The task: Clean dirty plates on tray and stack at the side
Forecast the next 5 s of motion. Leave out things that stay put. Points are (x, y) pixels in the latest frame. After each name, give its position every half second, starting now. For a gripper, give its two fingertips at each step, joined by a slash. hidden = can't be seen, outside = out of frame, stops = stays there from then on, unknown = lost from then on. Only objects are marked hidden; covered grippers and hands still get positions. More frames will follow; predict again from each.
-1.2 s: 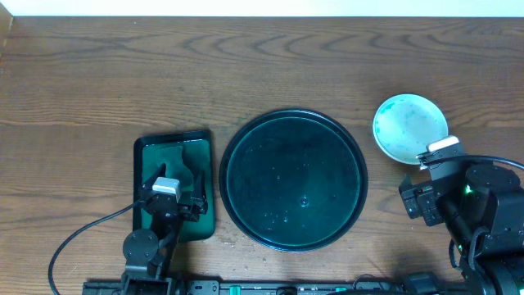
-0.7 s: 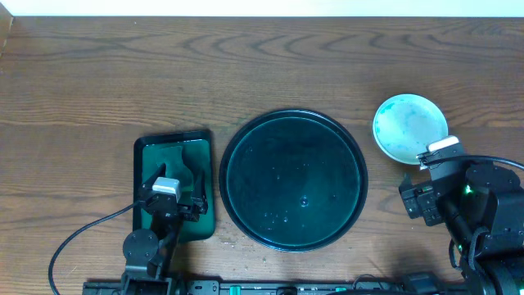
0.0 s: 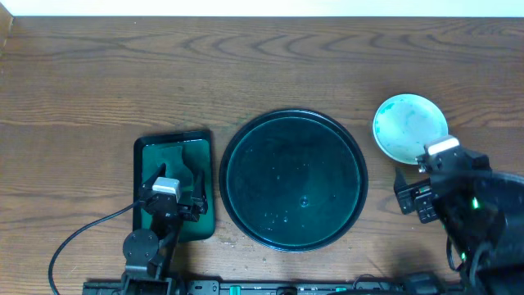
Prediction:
robot's right gripper: (398, 168)/(452, 148) (380, 166)/(428, 159) (378, 168)/(418, 167) (376, 170)/(418, 166) (373, 173)/(418, 164) stops

